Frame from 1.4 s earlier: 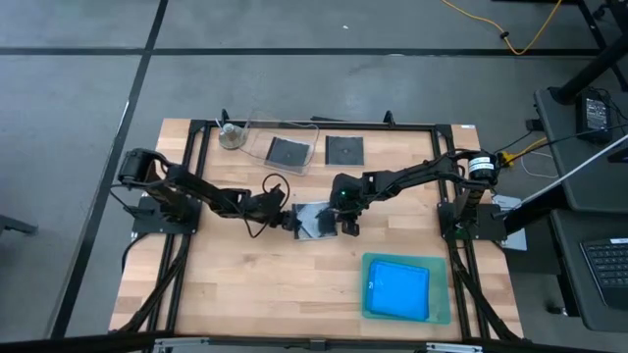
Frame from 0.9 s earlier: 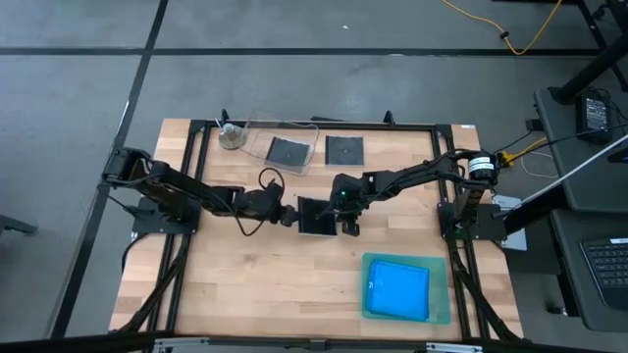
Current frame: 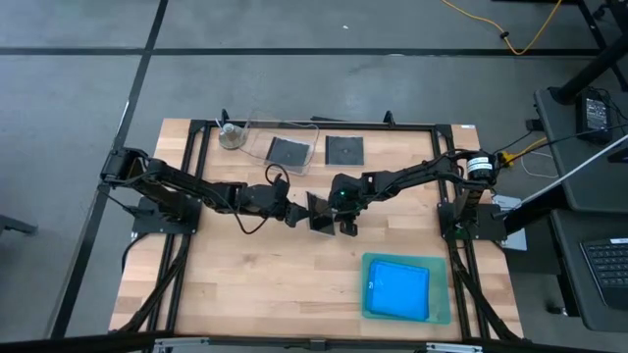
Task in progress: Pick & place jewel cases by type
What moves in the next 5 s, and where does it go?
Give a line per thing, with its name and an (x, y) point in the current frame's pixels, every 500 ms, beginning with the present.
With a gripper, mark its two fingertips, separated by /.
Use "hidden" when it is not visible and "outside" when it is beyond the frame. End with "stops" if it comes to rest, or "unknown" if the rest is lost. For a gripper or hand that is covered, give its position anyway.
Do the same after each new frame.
slim jewel case with black tray: (321, 214) (323, 213) (324, 213) (326, 213) (325, 215) (322, 218) (317, 219) (314, 219) (315, 217) (303, 206) (291, 204)
robot's left gripper: (307, 211)/(312, 215) (310, 208)/(315, 212) (326, 215)/(331, 220) (323, 217)/(328, 221) (322, 217)/(328, 220) (314, 216)/(320, 219) (303, 216)/(311, 219) (296, 216)/(304, 219) (300, 214)/(303, 216) (291, 205)/(294, 207) (284, 189)/(286, 190)
robot's right gripper: (336, 220)/(336, 219) (336, 220)/(336, 220) (336, 221)/(336, 221) (336, 222)/(336, 221) (335, 222)/(335, 222) (335, 222)/(335, 222) (335, 222)/(335, 222) (335, 222)/(335, 222) (335, 222)/(335, 222) (339, 215)/(339, 215) (338, 197)/(338, 197)

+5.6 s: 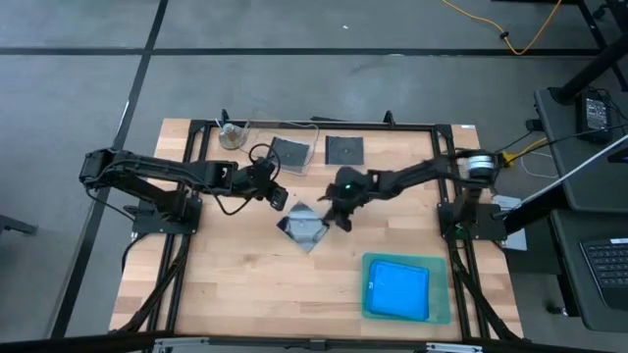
robot's left gripper: (284, 190)/(285, 190) (276, 198)/(277, 199) (271, 207)/(276, 211) (271, 206)/(278, 210) (276, 212)/(283, 217) (288, 221)/(294, 226) (291, 221)/(296, 225) (298, 217)/(301, 222) (301, 223)/(306, 228) (300, 221)/(303, 224) (300, 224)/(301, 225)
robot's right gripper: (324, 218)/(324, 218) (323, 223)/(323, 223) (335, 225)/(335, 225) (335, 235)/(335, 235) stops

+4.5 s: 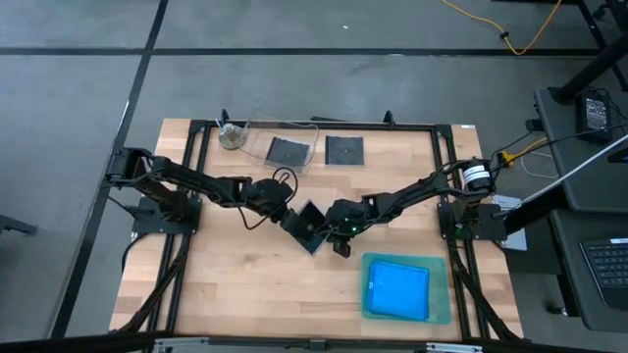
slim jewel case with black tray: (310, 227) (311, 220) (312, 213) (310, 198) (302, 174) (299, 163) (297, 157) (293, 154) (289, 161) (286, 169) (286, 173)
robot's left gripper: (300, 221)/(303, 224) (300, 224)/(301, 225) (300, 219)/(300, 219) (297, 196)/(298, 197) (284, 172)/(284, 172) (281, 163)/(281, 164) (281, 162)/(281, 163) (275, 157)/(275, 158) (268, 155)/(268, 157) (268, 170)/(268, 172) (267, 173)/(268, 175)
robot's right gripper: (329, 239)/(329, 239) (333, 240)/(333, 239) (345, 226)/(345, 225) (343, 210)/(343, 210) (345, 186)/(345, 186) (360, 161)/(360, 160) (368, 152)/(368, 151) stops

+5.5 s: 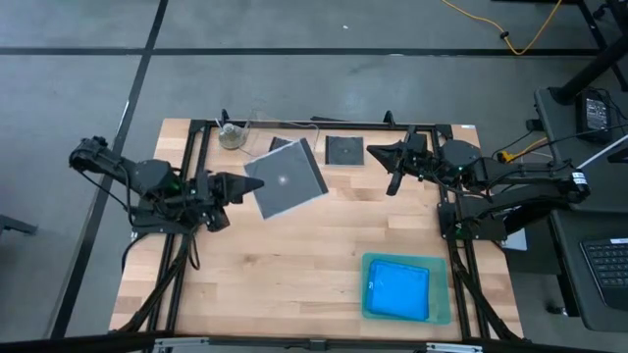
slim jewel case with black tray: (286, 178) (285, 187) (285, 187) (285, 187) (283, 184) (281, 181) (285, 185) (289, 188) (287, 167) (274, 132) (270, 102)
robot's left gripper: (263, 183)/(264, 184) (263, 190)/(263, 191) (263, 189)/(263, 191) (263, 189)/(263, 191) (263, 189)/(263, 191) (258, 183)/(258, 184) (263, 187)/(262, 187) (269, 192)/(269, 191) (267, 174)/(267, 174) (255, 138)/(255, 138) (246, 104)/(246, 105)
robot's right gripper: (368, 147)/(368, 147) (368, 147)/(368, 147) (368, 147)/(368, 147) (368, 148)/(368, 147) (368, 148)/(368, 147) (366, 152)/(366, 151) (364, 158)/(364, 158) (363, 167)/(363, 167) stops

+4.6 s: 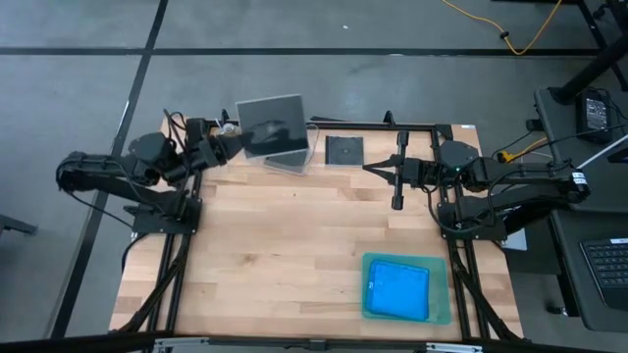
slim jewel case with black tray: (272, 126) (270, 98) (270, 87) (273, 102) (276, 117) (281, 131) (286, 140) (287, 145) (289, 147) stops
robot's left gripper: (254, 134)/(254, 134) (244, 97)/(244, 97) (262, 84)/(263, 84) (265, 99)/(266, 99) (267, 118)/(268, 118) (274, 128)/(275, 127) (278, 135)/(279, 135) (281, 145)/(282, 144) (282, 147)/(284, 147) (280, 148)/(285, 147) (275, 151)/(284, 151)

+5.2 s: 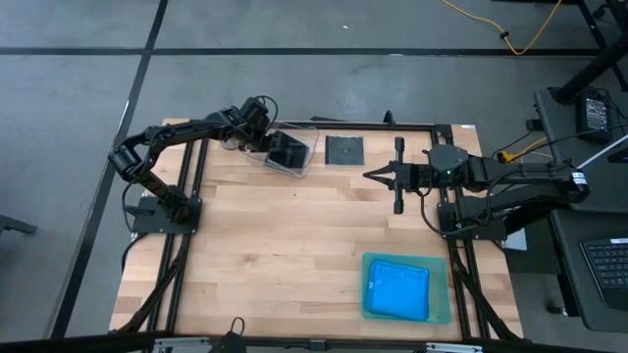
slim jewel case with black tray: (344, 150) (344, 150) (344, 150) (344, 150) (344, 150) (344, 151) (337, 182) (329, 212) (325, 224) stops
robot's left gripper: (274, 151)/(282, 151) (260, 138)/(270, 141) (267, 123)/(277, 126) (269, 127)/(278, 132) (270, 133)/(279, 139) (270, 133)/(279, 139) (270, 133)/(279, 140) (271, 135)/(279, 142) (276, 154)/(284, 162) (276, 153)/(284, 161) (272, 160)/(280, 166)
robot's right gripper: (364, 175)/(364, 175) (364, 176)/(364, 175) (358, 165)/(358, 165) (342, 156)/(342, 156) (339, 154)/(339, 154) (344, 163)/(344, 163) (342, 191)/(342, 191) (335, 225)/(335, 225) (322, 237)/(322, 237) (308, 221)/(308, 221) (348, 192)/(348, 191)

